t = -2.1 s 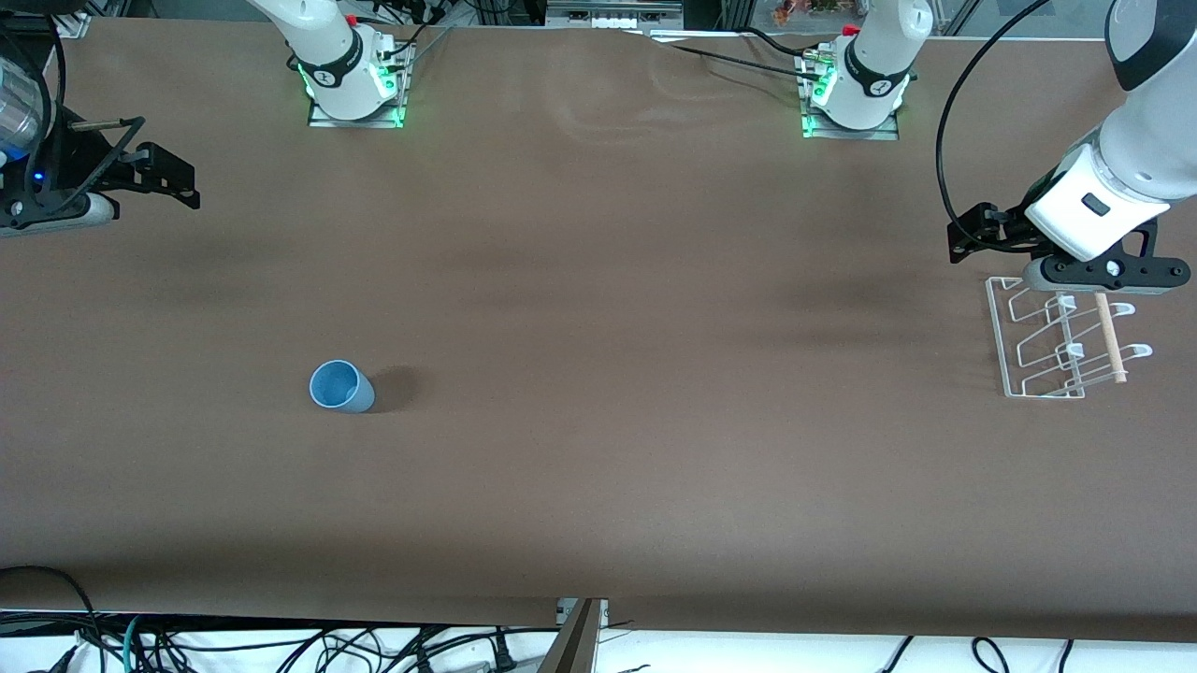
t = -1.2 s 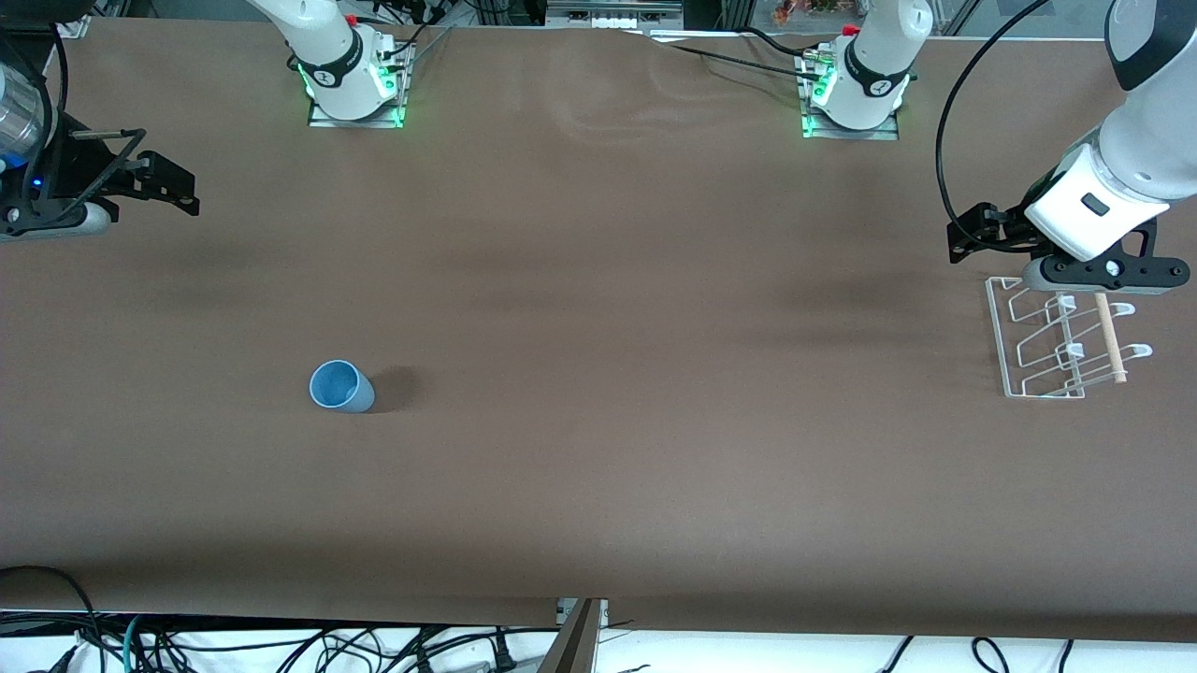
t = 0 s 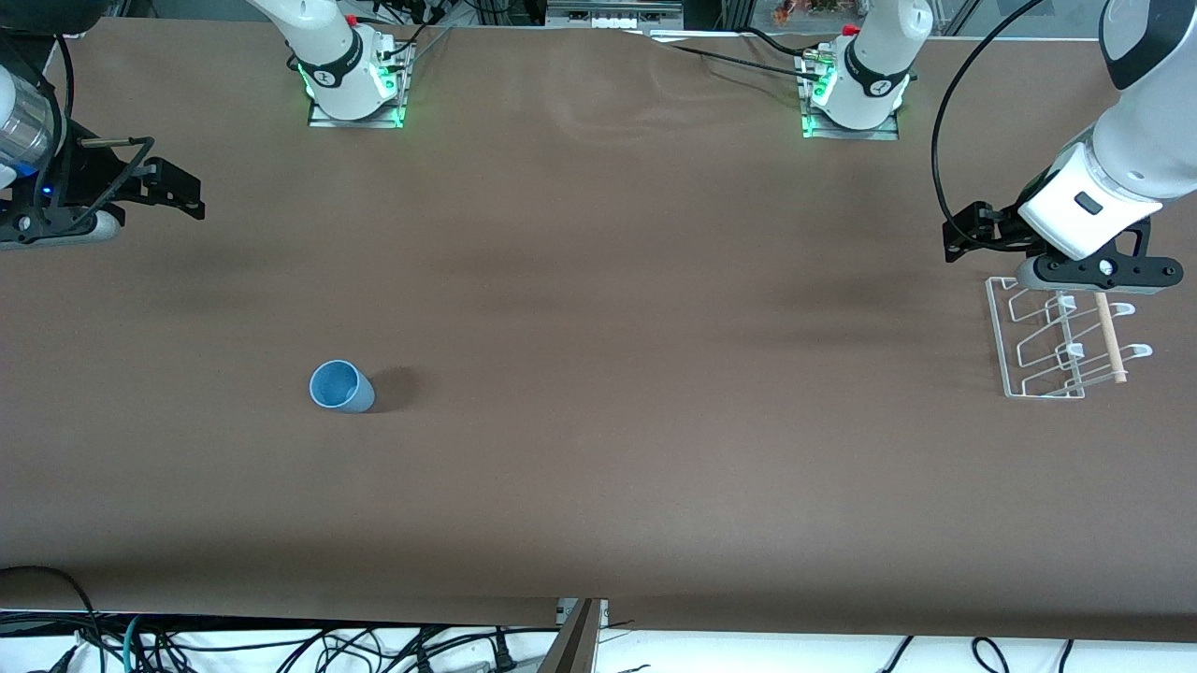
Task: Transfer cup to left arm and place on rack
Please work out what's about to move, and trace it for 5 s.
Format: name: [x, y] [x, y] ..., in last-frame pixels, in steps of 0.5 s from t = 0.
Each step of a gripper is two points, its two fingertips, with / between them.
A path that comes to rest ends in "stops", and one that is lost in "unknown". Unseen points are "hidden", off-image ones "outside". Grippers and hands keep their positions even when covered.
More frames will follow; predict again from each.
blue plastic cup: [342, 387] [342, 387] [342, 387] [342, 387] [342, 387] [342, 385] [353, 373] [427, 343] [561, 297] [671, 248] [711, 218]
robot's left gripper: [949, 254]/[1023, 258] [949, 254]/[1023, 258] [949, 254]/[1023, 258] [949, 254]/[1023, 258] [949, 254]/[1023, 258] [949, 254]/[1023, 258] [948, 252]/[1022, 256] [931, 234]/[1004, 241] [853, 209]/[914, 237] [814, 208]/[850, 262] [790, 230]/[799, 296]
robot's right gripper: [126, 219]/[199, 213] [180, 292]/[247, 285] [249, 347]/[307, 337] [266, 375]/[321, 366] [278, 382]/[329, 374] [312, 385]/[330, 383] [319, 379]/[322, 379] [388, 347]/[391, 347] [556, 283]/[558, 284] [656, 239]/[658, 240] [690, 210]/[692, 211]

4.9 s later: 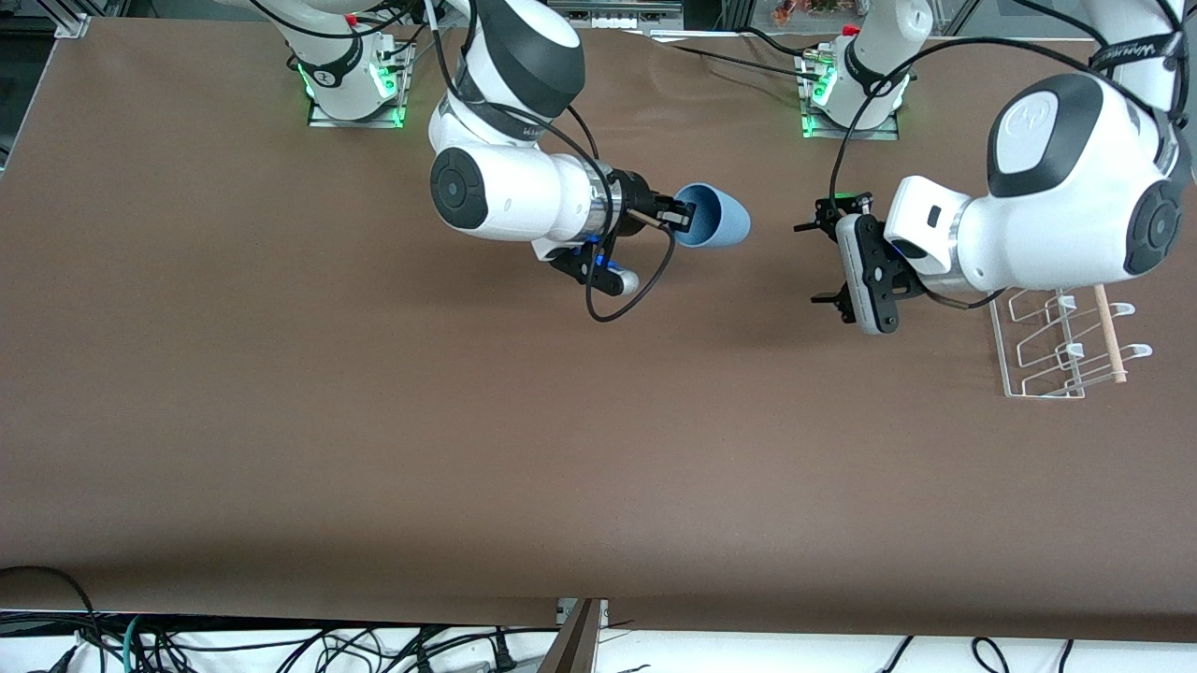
blue plastic cup: [711, 217] [713, 221] [711, 224] [709, 226] [709, 226] [722, 229] [754, 236] hidden [1044, 262] [1114, 279] [1133, 314]
robot's left gripper: [800, 228]/[816, 292] [769, 219]/[765, 285] [723, 196]/[719, 262] [709, 204]/[707, 256] [709, 204]/[708, 256] [715, 205]/[713, 257] [776, 214]/[783, 262] [882, 211]/[902, 254] [1024, 245]/[1046, 288] [1102, 260]/[1119, 306] [1133, 298]/[1143, 343]
robot's right gripper: [688, 211]/[690, 212] [689, 215]/[691, 216] [687, 218]/[690, 219] [686, 220]/[688, 221] [679, 225]/[686, 228] [599, 243]/[637, 267] [449, 210]/[492, 235] [253, 129]/[294, 137] [187, 172]/[243, 185] [181, 209]/[245, 218] [158, 210]/[228, 208]

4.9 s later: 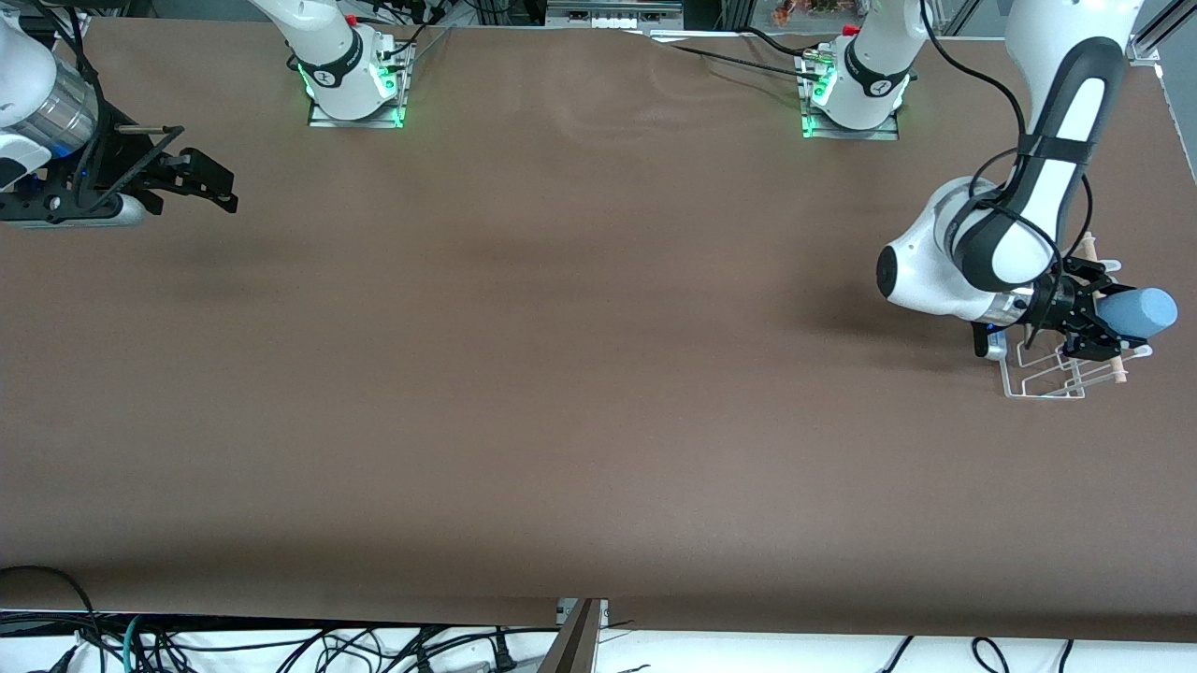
blue plastic cup: [1135, 312] [1117, 322] [1110, 328] [1107, 330] [1094, 331] [1083, 333] [1072, 341] [1051, 359] stops
robot's left gripper: [1131, 295]/[1140, 340] [1104, 314]/[1114, 355] [1104, 316]/[1115, 356] [1110, 315]/[1121, 355] [1089, 319]/[1099, 357] [1078, 320]/[1087, 358] [1075, 317]/[1085, 360] [1073, 316]/[1085, 363] [1067, 301]/[1096, 346] [999, 272]/[1057, 303] [938, 262]/[1007, 278]

